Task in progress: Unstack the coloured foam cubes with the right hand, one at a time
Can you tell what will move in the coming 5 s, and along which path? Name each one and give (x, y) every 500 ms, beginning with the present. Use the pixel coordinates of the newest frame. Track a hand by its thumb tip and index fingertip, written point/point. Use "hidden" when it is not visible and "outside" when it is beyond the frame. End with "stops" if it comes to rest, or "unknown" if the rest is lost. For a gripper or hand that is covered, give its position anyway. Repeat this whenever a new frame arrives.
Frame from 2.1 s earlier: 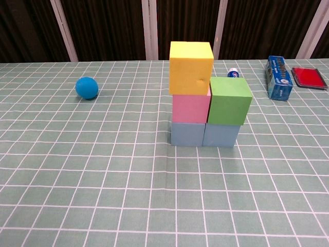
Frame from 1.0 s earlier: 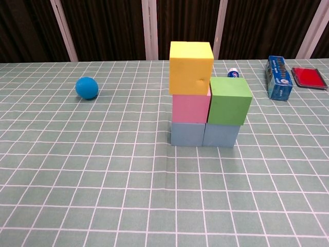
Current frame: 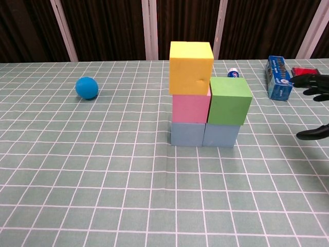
green foam cube: (230, 101) (230, 101) (230, 101) (243, 94) (297, 73) (328, 84) hidden (328, 118) stops
light blue foam cube: (222, 125) (222, 125) (223, 125) (228, 122) (234, 119) (234, 119) (234, 119) (234, 119) (234, 118) (232, 117) (229, 116)
right robot hand: (297, 135)/(290, 80) (254, 129)/(252, 77) (226, 113)/(234, 67) (234, 99)/(247, 56) (280, 77)/(296, 32) outside outside (300, 123)/(295, 76) (257, 125)/(251, 78) (238, 123)/(238, 78) (229, 123)/(231, 77)

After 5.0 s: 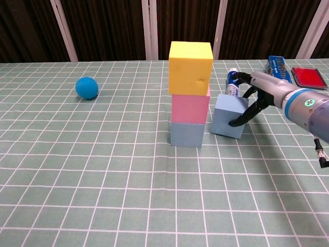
light blue foam cube: (229, 116) (228, 117) (228, 116) (267, 96) hidden hidden hidden hidden hidden hidden hidden
right robot hand: (229, 123)/(231, 77) (225, 126)/(225, 80) (223, 122)/(224, 90) (262, 101)/(265, 71) outside outside outside outside outside outside (235, 83)/(233, 47)

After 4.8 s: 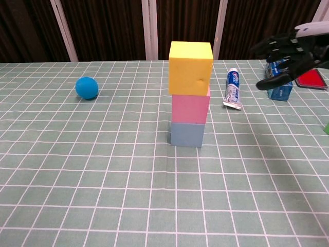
yellow foam cube: (190, 68) (190, 68) (187, 68) (189, 59) (223, 36) (239, 65) (237, 117) (233, 118) stops
right robot hand: (257, 85)/(250, 50) (202, 80)/(207, 43) (181, 81)/(192, 40) (183, 71)/(196, 33) (215, 48)/(234, 10) (233, 65)/(246, 26) (235, 70)/(245, 26) (246, 81)/(244, 37) (215, 90)/(220, 46) (185, 99)/(194, 54) (172, 103)/(183, 60)

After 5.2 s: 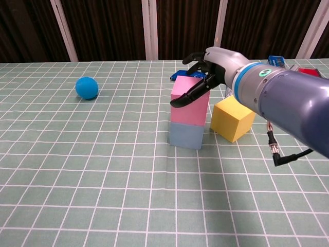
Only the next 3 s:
pink foam cube: (190, 100) (192, 96) (249, 84) (310, 100) (319, 141) (308, 149) (291, 153)
right robot hand: (171, 103)/(183, 62) (180, 98)/(189, 68) (239, 85)/(245, 56) (305, 103)/(305, 70) (316, 146)/(310, 112) (302, 154)/(297, 121) (292, 155)/(287, 113)

